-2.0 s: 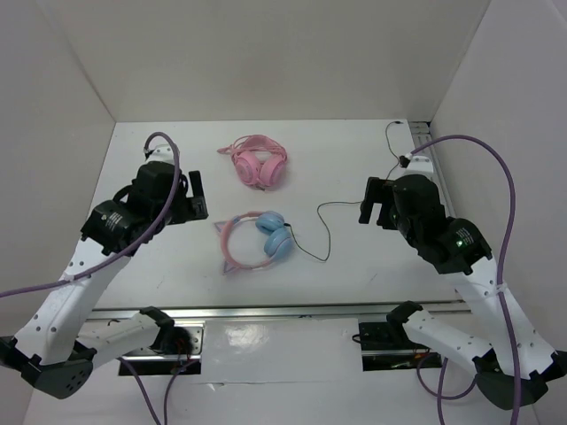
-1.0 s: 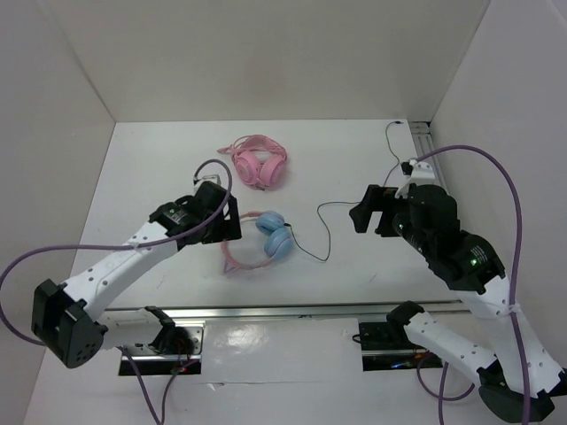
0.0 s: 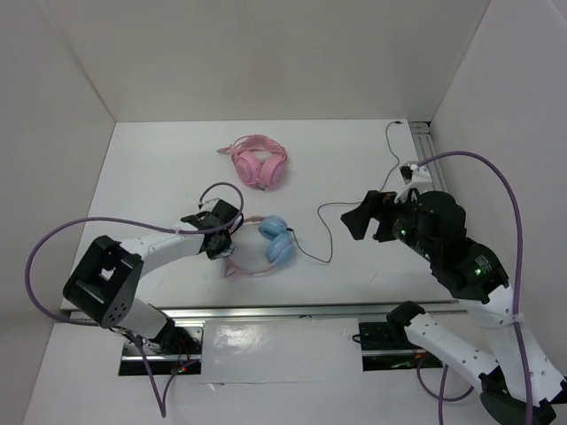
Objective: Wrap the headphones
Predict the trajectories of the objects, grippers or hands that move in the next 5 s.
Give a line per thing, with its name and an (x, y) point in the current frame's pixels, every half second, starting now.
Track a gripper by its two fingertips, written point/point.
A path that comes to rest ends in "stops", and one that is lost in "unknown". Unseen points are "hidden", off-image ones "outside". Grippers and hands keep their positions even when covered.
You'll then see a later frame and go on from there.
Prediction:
blue and pink cat-ear headphones with black cable: (259, 245) (240, 218) (215, 212) (204, 202) (198, 199) (209, 212) (250, 245) (270, 269) (267, 273) (264, 277) (263, 250)
robot's left gripper: (225, 254)/(225, 254) (197, 224)/(197, 224) (170, 216)/(170, 216) (158, 207)/(158, 207) (152, 207)/(152, 207) (152, 210)/(152, 210) (232, 237)/(232, 237) (243, 243)/(243, 243) (235, 246)/(235, 246) (231, 240)/(231, 240) (229, 217)/(229, 217)
robot's right gripper: (342, 215)/(371, 213) (310, 235)/(326, 218) (278, 230)/(289, 210) (266, 238)/(274, 221) (262, 230)/(262, 230) (266, 220)/(266, 220) (298, 214)/(298, 214) (296, 219)/(296, 219) (280, 235)/(280, 235) (260, 239)/(263, 228) (243, 243)/(247, 229)

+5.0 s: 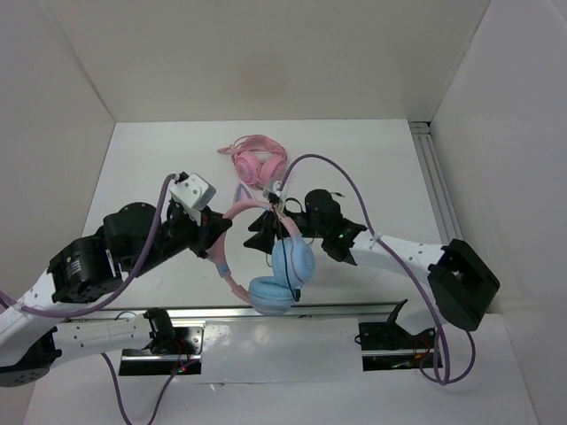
blue and pink cat-ear headphones with black cable: (264, 254) (254, 196) (237, 145) (236, 163) (230, 204) (233, 227) (239, 234) (246, 240) (248, 239) (244, 207) (245, 179)
robot's left gripper: (231, 219)/(231, 219) (210, 184)/(210, 184) (191, 146)/(191, 146) (192, 164)/(192, 164) (188, 200)/(188, 200) (199, 222)/(199, 222) (229, 229)/(229, 229) (226, 223)/(226, 223) (214, 215)/(214, 215) (205, 178)/(205, 178) (202, 170)/(202, 170)
robot's right gripper: (244, 243)/(248, 228) (237, 245)/(239, 240) (236, 277)/(236, 277) (227, 298)/(227, 298) (241, 264)/(241, 264) (263, 232)/(263, 232) (296, 174)/(296, 174) (291, 171)/(291, 171) (279, 186)/(279, 186) (252, 221)/(253, 220) (244, 225)/(245, 223)

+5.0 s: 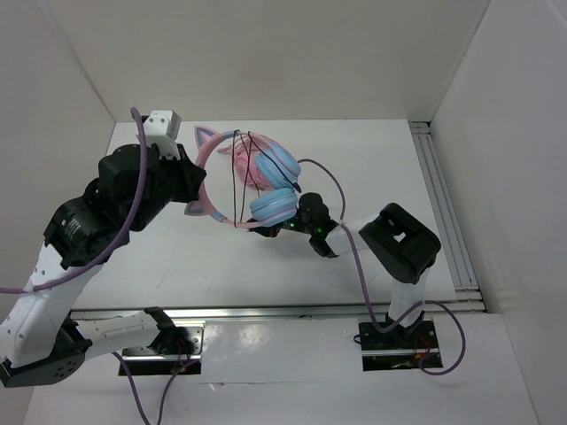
blue and pink cat-ear headphones with black cable: (245, 179) (240, 175) (236, 173) (222, 170) (211, 187) (238, 233) (261, 270) (266, 264) (258, 251) (243, 235) (230, 216)
robot's left gripper: (203, 170)/(203, 170) (196, 170)/(196, 170) (190, 171)/(190, 171) (175, 172)/(175, 172) (168, 192)/(168, 192) (208, 227)/(208, 227) (237, 252)/(237, 252) (239, 240)/(239, 240) (228, 227)/(228, 227) (211, 216)/(211, 216) (194, 201)/(194, 201)
robot's right gripper: (244, 225)/(245, 223) (243, 232)/(245, 229) (242, 242)/(245, 238) (237, 256)/(237, 256) (227, 291)/(227, 291) (256, 254)/(256, 254) (283, 231)/(283, 231) (285, 216)/(286, 216) (285, 199)/(287, 196) (293, 196)/(304, 186) (299, 204)/(315, 197)

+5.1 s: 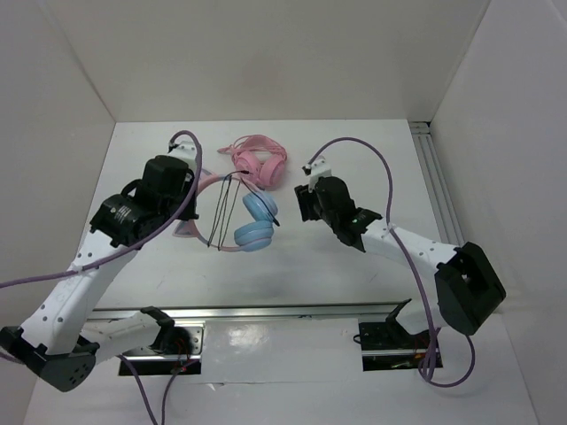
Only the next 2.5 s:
blue and pink cat-ear headphones with black cable: (228, 213) (206, 208) (174, 220) (163, 232) (160, 236) (158, 239)
robot's left gripper: (193, 201)/(193, 201) (170, 209)/(170, 209) (144, 245)/(144, 245) (145, 262)/(145, 262) (138, 274)/(148, 248) (131, 236)/(146, 207)
robot's right gripper: (300, 203)/(317, 196) (318, 203)/(337, 201) (303, 210)/(328, 206) (299, 218)/(326, 212) (285, 221)/(312, 212) (281, 213)/(312, 201)

